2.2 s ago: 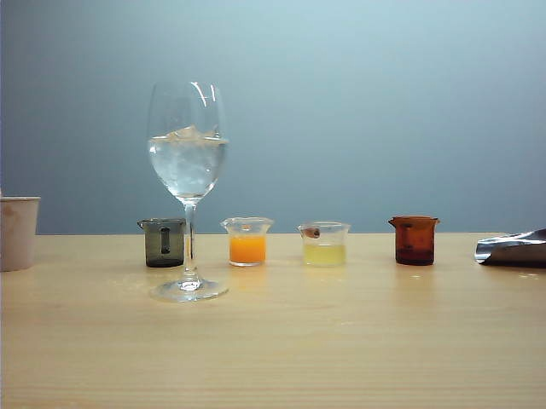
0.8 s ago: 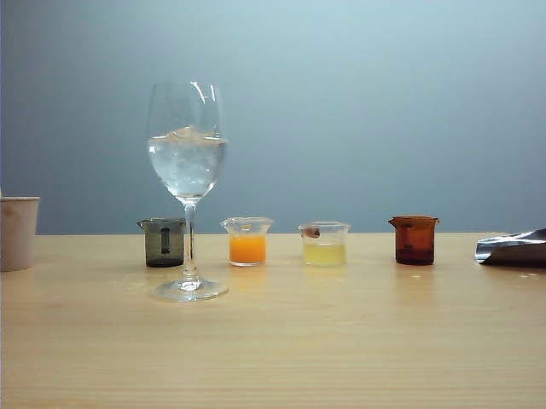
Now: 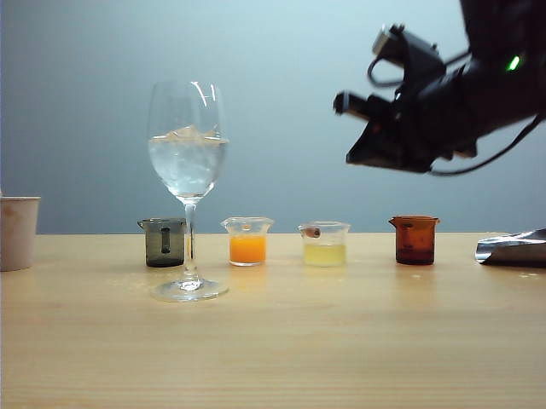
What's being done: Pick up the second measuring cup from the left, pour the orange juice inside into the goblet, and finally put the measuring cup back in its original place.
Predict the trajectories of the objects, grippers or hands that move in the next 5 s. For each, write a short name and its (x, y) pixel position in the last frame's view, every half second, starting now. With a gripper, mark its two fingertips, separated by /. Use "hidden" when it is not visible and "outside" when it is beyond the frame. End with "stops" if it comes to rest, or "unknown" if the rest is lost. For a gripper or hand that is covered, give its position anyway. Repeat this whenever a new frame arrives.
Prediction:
clear measuring cup for orange juice: (247, 241) (247, 241) (247, 241) (247, 241) (247, 241) (247, 241) (246, 240) (240, 230) (244, 206) (255, 172) (256, 121)
robot's left gripper: outside (107, 11)/(107, 11) (107, 13)/(107, 13) (105, 22)/(105, 22) stops
robot's right gripper: (343, 158)/(343, 158) (273, 211)/(273, 211) (245, 225)/(270, 226) (222, 235)/(272, 237) (214, 237)/(263, 243) (215, 247)/(265, 252) (222, 247)/(251, 249) (222, 246)/(249, 248) (217, 197)/(244, 201) (235, 184)/(261, 187) (235, 122)/(261, 127)

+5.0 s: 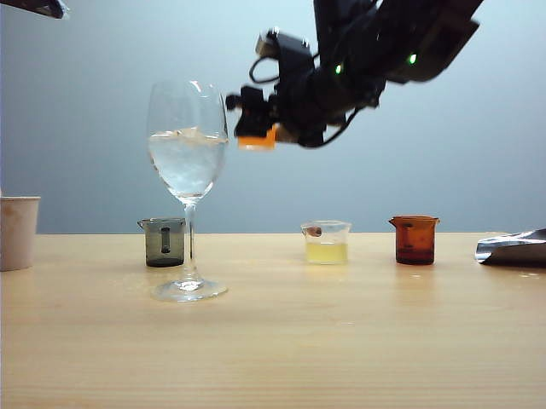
clear measuring cup for orange juice: (256, 125) (252, 71) (248, 74) (242, 67) (238, 69) (236, 72) (236, 67) (238, 55) (229, 54) (228, 52) (228, 48)
robot's left gripper: (106, 19)/(106, 19) (116, 32)/(116, 32) (157, 28)/(157, 28) (156, 32)/(156, 32) stops
robot's right gripper: (236, 131)/(261, 136) (233, 75)/(258, 82) (227, 85)/(249, 87) (228, 76)/(247, 71) (229, 81)/(243, 69) (232, 89)/(243, 71) (228, 87)/(238, 66) (235, 74)/(245, 52) (228, 72)/(236, 48) (225, 73)/(229, 45) (231, 72)/(233, 43)

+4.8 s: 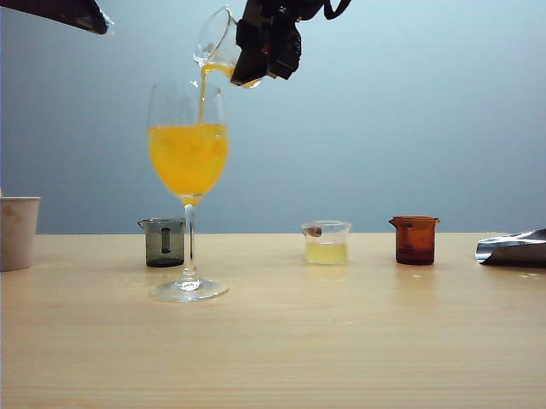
clear measuring cup for orange juice: (229, 49) (224, 44) (222, 37) (215, 23) (213, 14) (210, 8) (209, 8) (243, 24) (270, 68) (259, 121) (248, 173)
robot's left gripper: (156, 33)/(156, 33) (154, 39)/(154, 39) (152, 46)/(152, 46) (152, 46)/(152, 46) (149, 53)/(149, 53) (149, 53)/(149, 53) (149, 53)/(149, 53) (157, 31)/(157, 31) (161, 14)/(161, 14) outside outside
robot's right gripper: (232, 72)/(235, 44) (230, 67)/(231, 38) (229, 59)/(228, 28) (223, 44)/(219, 10) (221, 30)/outside (218, 24)/outside (215, 25)/outside (226, 28)/(247, 12) (260, 84)/(284, 83) (236, 155)/(258, 154) (229, 181)/(252, 182)

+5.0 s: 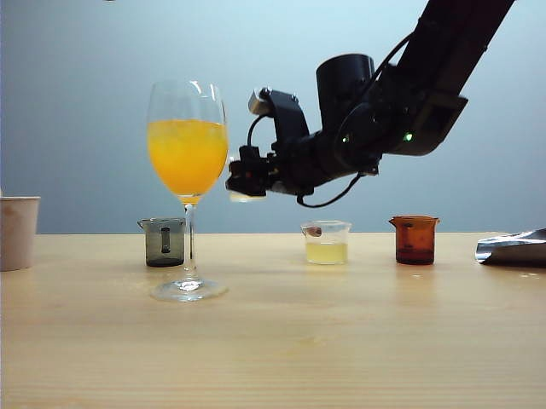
clear measuring cup for orange juice: (247, 177) (243, 201) (238, 226) (241, 227) (233, 227) (241, 234) (244, 238) stops
robot's right gripper: (228, 183)/(251, 184) (221, 213)/(245, 213) (219, 234)/(244, 233) (223, 235)/(248, 234) (214, 236)/(241, 234) (222, 244)/(249, 242) (228, 244)/(255, 242) (228, 249)/(255, 248) (221, 257)/(262, 254) (221, 259)/(263, 256) (247, 265)/(267, 264)

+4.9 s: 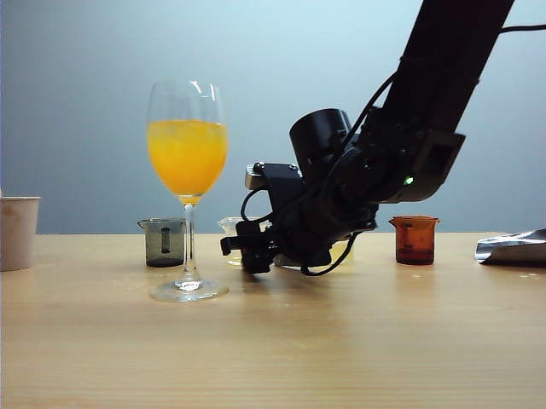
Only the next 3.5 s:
robot's left gripper: outside outside outside outside (70, 103)/(70, 103) (74, 172)/(74, 172) (72, 188)/(72, 188) outside
robot's right gripper: (240, 266)/(269, 263) (268, 202)/(268, 202) (367, 58)/(367, 58) (487, 16)/(487, 16) (521, 102)/(521, 102) (533, 160)/(533, 160) (534, 164)/(534, 164) outside

